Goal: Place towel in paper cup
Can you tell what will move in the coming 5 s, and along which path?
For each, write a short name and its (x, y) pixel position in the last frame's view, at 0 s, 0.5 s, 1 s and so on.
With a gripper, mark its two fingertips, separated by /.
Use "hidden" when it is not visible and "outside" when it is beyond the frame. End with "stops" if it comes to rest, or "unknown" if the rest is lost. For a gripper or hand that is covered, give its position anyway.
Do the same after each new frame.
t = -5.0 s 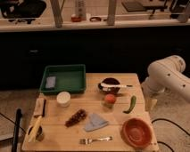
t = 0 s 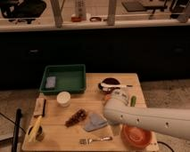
gray-blue towel: (96, 122) (96, 122) (96, 122) (96, 122) (96, 122) (96, 122) (96, 122) (96, 122) (96, 121) (97, 120) (98, 119)
robot's right gripper: (116, 134)/(108, 112) (113, 135)/(105, 113) (111, 136)/(103, 115) (111, 135)/(103, 116) (109, 137)/(100, 117) (107, 136)/(97, 116) (103, 135)/(93, 115) (100, 133)/(92, 113) (98, 127)/(94, 118) (97, 123)/(97, 122) (98, 119)/(98, 118)

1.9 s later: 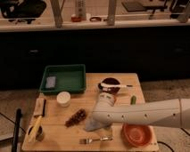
gray-blue towel: (96, 122) (96, 122) (96, 122) (96, 122) (96, 121) (97, 120) (98, 119) (96, 117) (94, 114) (91, 111) (89, 109)
robot's right gripper: (110, 137)/(101, 117) (108, 136)/(99, 116) (103, 135)/(94, 115) (100, 133)/(92, 114) (98, 129)/(94, 117) (97, 123)/(97, 122) (98, 120)/(98, 119) (97, 115)/(96, 114) (94, 111)/(93, 110) (92, 107)/(92, 106) (91, 103)/(90, 102)

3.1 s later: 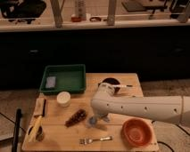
gray-blue towel: (98, 119) (95, 116) (93, 113) (91, 111) (89, 108) (86, 105) (84, 103) (82, 100) (79, 97) (77, 95) (75, 92)
robot's right gripper: (98, 119)/(98, 118) (96, 114)/(95, 113) (94, 110)/(93, 109) (92, 106)/(91, 105) (91, 103)/(90, 102) (90, 100)/(89, 99) (88, 97)/(87, 96) (86, 95)/(85, 94) (83, 94)/(83, 93) (79, 93)/(78, 93) (75, 93)/(74, 92)

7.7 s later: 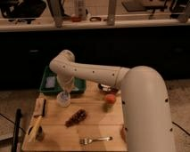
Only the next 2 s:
gray-blue towel: (68, 92) (66, 93) (65, 94) (64, 95) (64, 96)
robot's right gripper: (68, 93)/(67, 92) (66, 94)/(65, 93) (65, 95)/(64, 94) (69, 97)/(58, 94) (73, 98)/(54, 92)

